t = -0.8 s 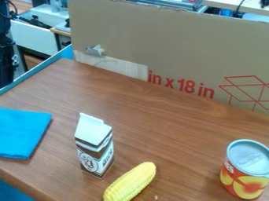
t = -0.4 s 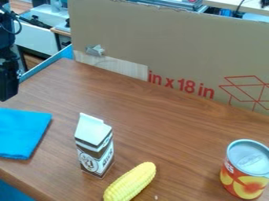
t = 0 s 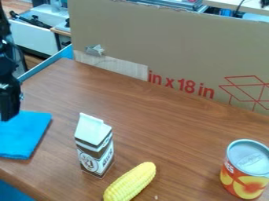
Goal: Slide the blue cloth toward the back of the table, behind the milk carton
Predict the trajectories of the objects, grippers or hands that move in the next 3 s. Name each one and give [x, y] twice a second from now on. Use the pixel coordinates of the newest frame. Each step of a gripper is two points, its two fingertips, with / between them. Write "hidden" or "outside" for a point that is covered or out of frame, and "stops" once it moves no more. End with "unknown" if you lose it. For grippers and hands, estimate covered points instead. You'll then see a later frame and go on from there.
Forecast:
blue cloth: [13, 131] [13, 131] [15, 125] [41, 108] [58, 101] [66, 98] [66, 98]
black robot gripper: [0, 114]/[9, 119] [0, 136]/[8, 142] [0, 133]/[10, 139] [17, 115]/[35, 120] [30, 106]/[49, 111] [33, 101]/[52, 106] [20, 99]/[39, 105]

